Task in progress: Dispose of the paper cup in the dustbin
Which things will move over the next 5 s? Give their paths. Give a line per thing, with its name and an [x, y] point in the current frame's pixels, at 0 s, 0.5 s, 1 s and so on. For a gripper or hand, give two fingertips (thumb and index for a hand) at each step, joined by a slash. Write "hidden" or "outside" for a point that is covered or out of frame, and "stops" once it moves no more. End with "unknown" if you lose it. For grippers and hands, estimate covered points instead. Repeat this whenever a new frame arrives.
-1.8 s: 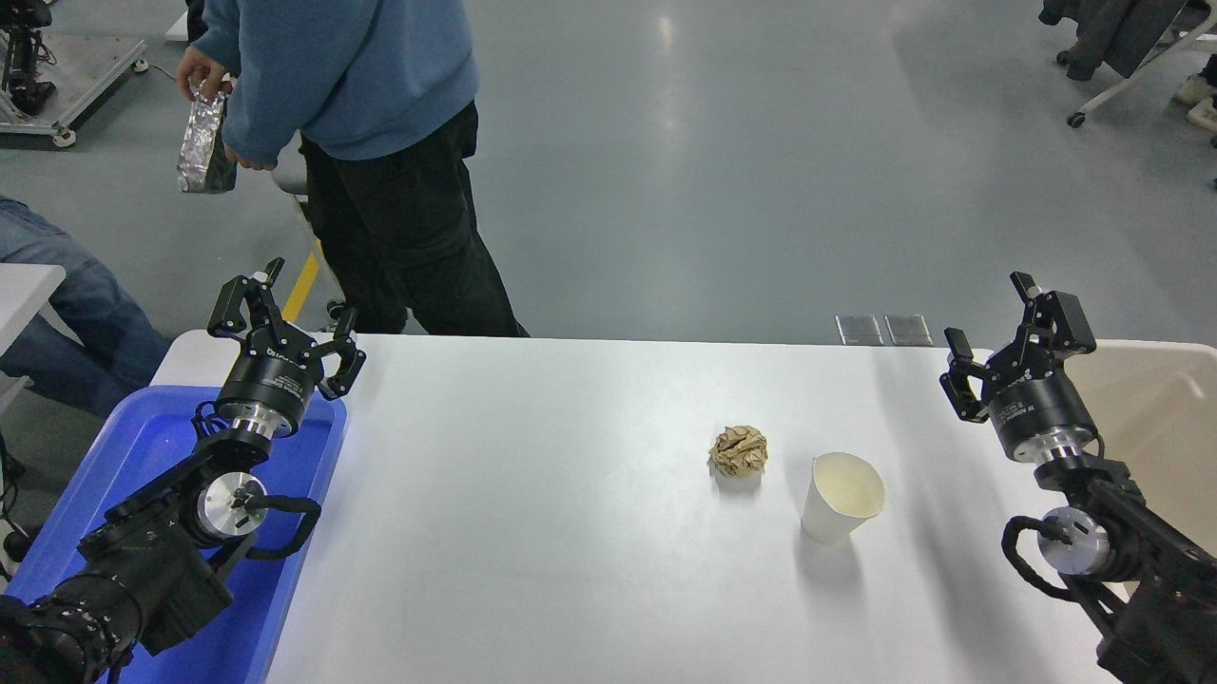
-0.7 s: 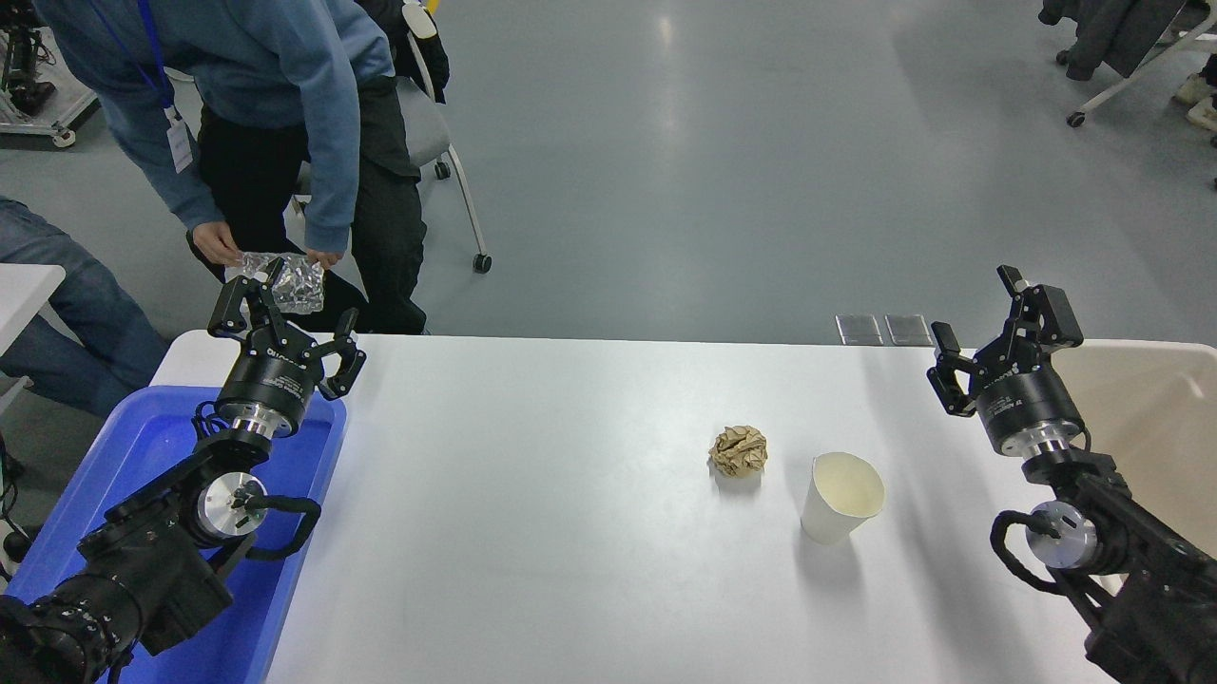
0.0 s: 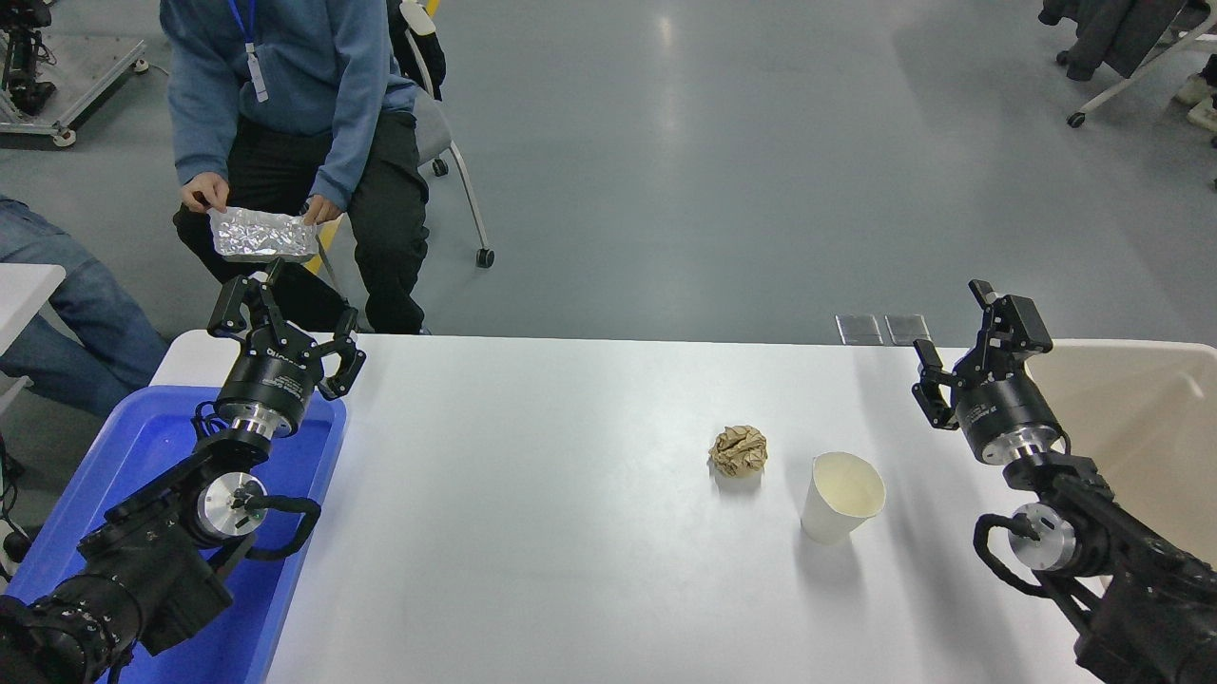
silver foil bag: [264, 236] [264, 241] [239, 272] [228, 289] [229, 285] [229, 282] [245, 281] [243, 282] [241, 285] [267, 298] [288, 308]
right gripper: [920, 342]/[976, 283] [920, 344]/[972, 283] [932, 332]/[985, 271] [939, 320]/[993, 259] [949, 309]/[996, 243] [946, 313]/[971, 261] [884, 370]/[888, 357] [874, 446]/[867, 429] [867, 488]/[854, 471] [860, 495]/[846, 475] [859, 499]/[844, 478]
left hand: [221, 205]/[203, 211] [230, 209]/[213, 222] [215, 236]/[201, 246] [214, 254]/[202, 263] [226, 252]/[213, 261] [231, 246]/[218, 256] [238, 251]/[228, 262] [241, 250]/[232, 262] [241, 249]/[230, 262] [246, 254]/[236, 267] [250, 258]/[242, 271]
right hand: [306, 217]/[314, 226] [306, 217]/[316, 226] [288, 258]/[298, 269] [280, 285]/[292, 301] [284, 290]/[296, 310] [285, 293]/[288, 310] [279, 287]/[283, 304] [268, 272]/[280, 303] [262, 264]/[280, 304] [259, 265]/[276, 294] [257, 265]/[273, 287]

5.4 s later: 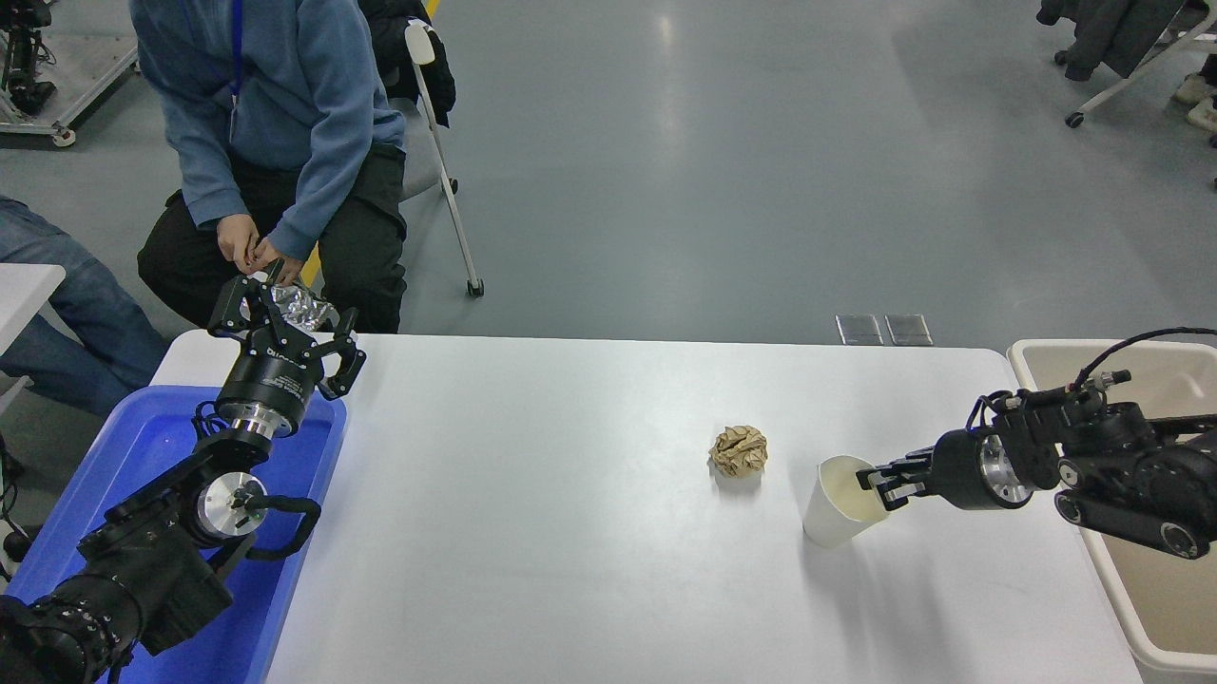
white paper cup: [844, 502] [848, 478] [885, 413] [951, 329] [1035, 314] [1147, 334] hidden hidden hidden hidden [1204, 490]
silver foil bag: [291, 308] [292, 308] [293, 308] [294, 308] [294, 308] [293, 308] [293, 308] [290, 307] [278, 300] stops
right gripper: [880, 496]/[858, 475] [885, 467]/[864, 452] [926, 398]/[903, 385] [997, 308]/[970, 298] [1085, 290]/[1057, 283] [1206, 315]/[1175, 310] outside outside outside outside outside
left hand: [253, 255]/[243, 270] [256, 251]/[247, 265] [260, 247]/[250, 261] [262, 244]/[251, 259] [261, 246]/[250, 262] [258, 249]/[248, 264] [254, 252]/[245, 267] [252, 254]/[242, 269] [245, 253]/[234, 264] [234, 239]/[225, 251] [230, 236]/[224, 250]
right hand: [257, 262]/[272, 285] [258, 262]/[274, 284] [258, 260]/[275, 282] [256, 256]/[274, 280] [255, 256]/[273, 281] [255, 256]/[272, 281] [255, 255]/[270, 282] [255, 262]/[271, 283] [249, 260]/[266, 281] [236, 254]/[248, 267] [231, 254]/[244, 266]
second person's hand: outside outside outside outside outside outside [14, 171]/[51, 161] [2, 163]/[27, 152] outside outside outside

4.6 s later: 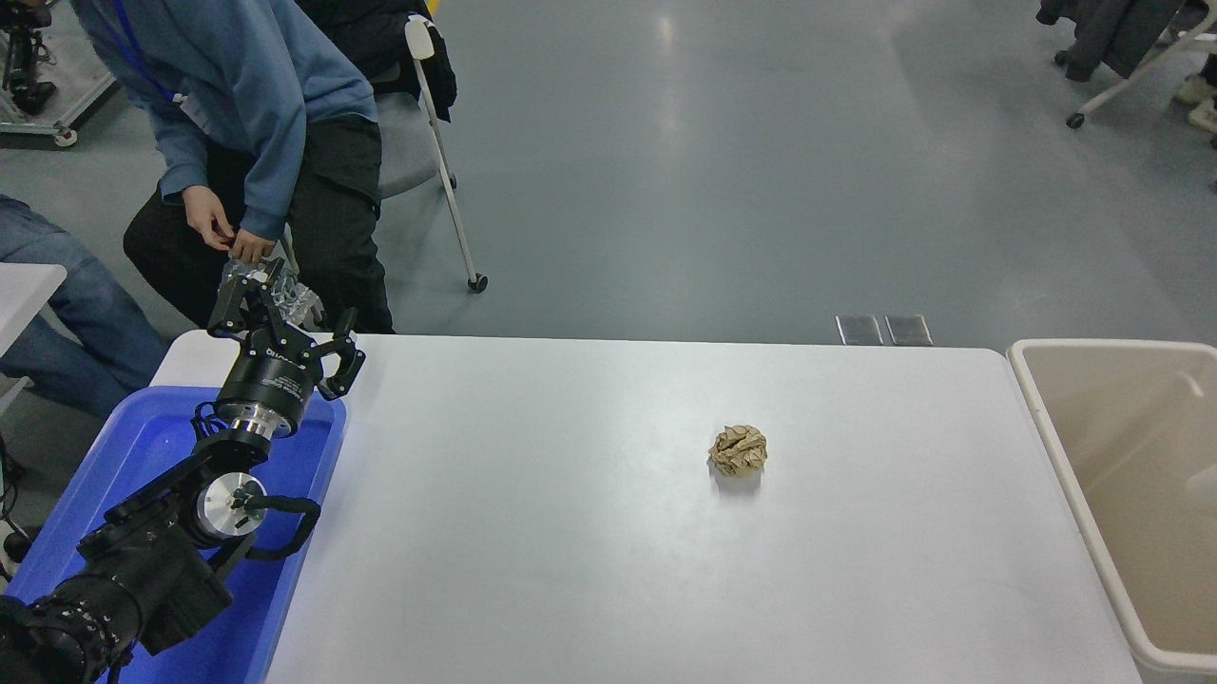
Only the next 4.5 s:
white paper cup: hidden [1204, 490] [1129, 570] hidden hidden hidden hidden hidden hidden hidden
silver foil bag: [272, 295] [268, 296] [262, 296] [262, 296] [262, 296] [260, 297] [258, 298] [256, 292] [255, 296] [240, 303]
right gripper: outside outside outside outside outside outside [1075, 350]/[1124, 278] [946, 370]/[1001, 308] [935, 377]/[985, 318] [926, 358]/[985, 302]
left hand: [232, 236]/[224, 249] [230, 236]/[224, 251] [224, 236]/[217, 258] [223, 236]/[217, 258] [222, 236]/[217, 258] [222, 236]/[217, 258] [222, 235]/[216, 258] [220, 235]/[212, 258] [226, 245]/[214, 261] [230, 262]/[219, 275]

